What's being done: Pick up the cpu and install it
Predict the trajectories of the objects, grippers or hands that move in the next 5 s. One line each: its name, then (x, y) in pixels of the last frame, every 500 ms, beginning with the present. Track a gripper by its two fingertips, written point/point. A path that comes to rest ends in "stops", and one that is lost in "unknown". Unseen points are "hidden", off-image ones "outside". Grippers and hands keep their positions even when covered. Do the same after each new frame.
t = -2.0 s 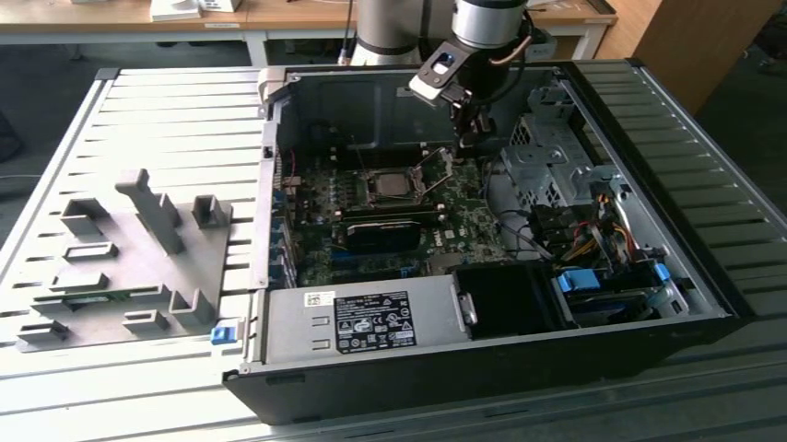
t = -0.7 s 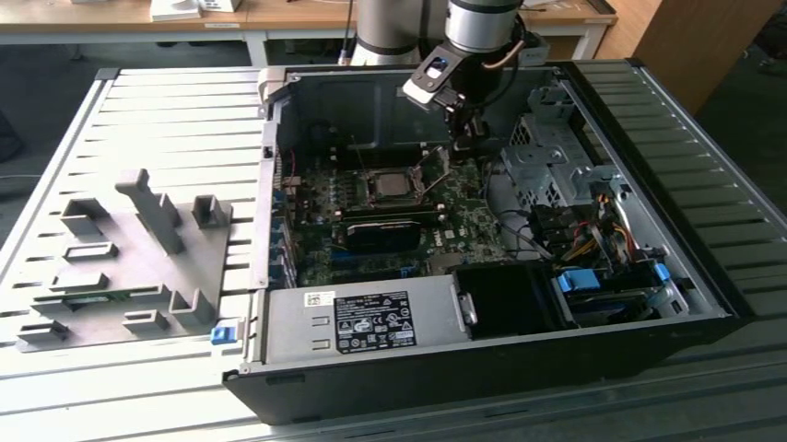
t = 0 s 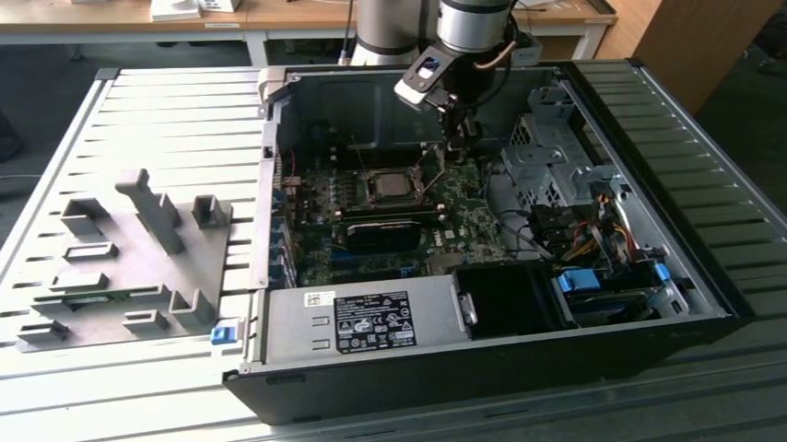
metal CPU socket load plate: (428, 171) (426, 170) (423, 169) (421, 169) (419, 169) (417, 168) (414, 168) (412, 168) stops
gripper: (448, 167)/(448, 166) (444, 167)/(444, 167) (441, 168)/(440, 168) (437, 169)/(436, 169) (432, 170)/(432, 170) (427, 171)/(427, 171) (423, 172)/(423, 172) (418, 173)/(418, 173) (412, 175)/(412, 174) stops

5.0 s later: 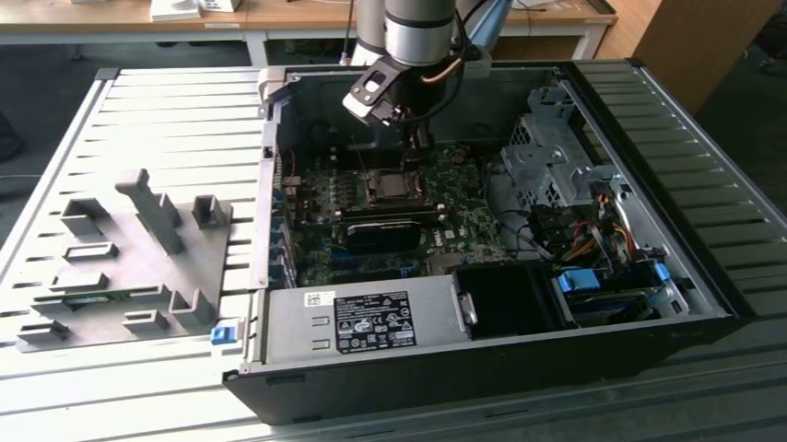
metal CPU socket load plate: (406, 169) (401, 172) (397, 174) (395, 178) (393, 181) stops
gripper: (409, 177)/(409, 177) (402, 180)/(402, 180) (392, 181)/(392, 181) (386, 183)/(385, 183) (382, 186)/(382, 186) (382, 188)/(382, 188) (382, 190)/(381, 190) (382, 191)/(382, 191) (385, 191)/(385, 191) stops

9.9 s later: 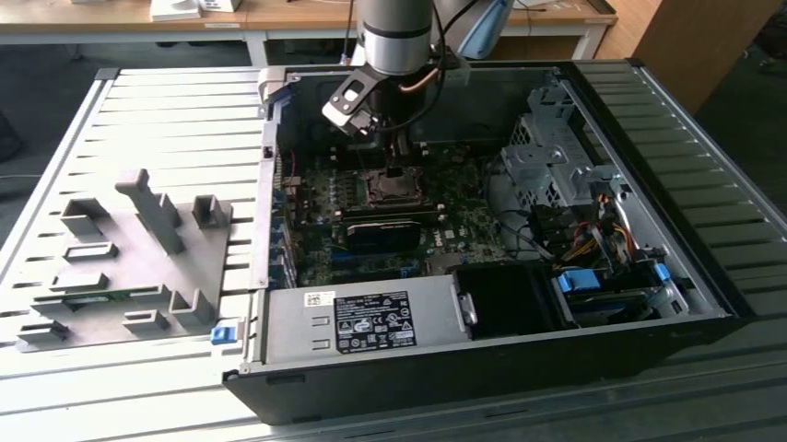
gripper: (394, 183)/(393, 183) (394, 182)/(394, 182) (394, 181)/(394, 181) (394, 180)/(394, 179) (394, 177)/(394, 177) (394, 172)/(394, 172) (395, 164)/(395, 163) (396, 155)/(396, 154) stops

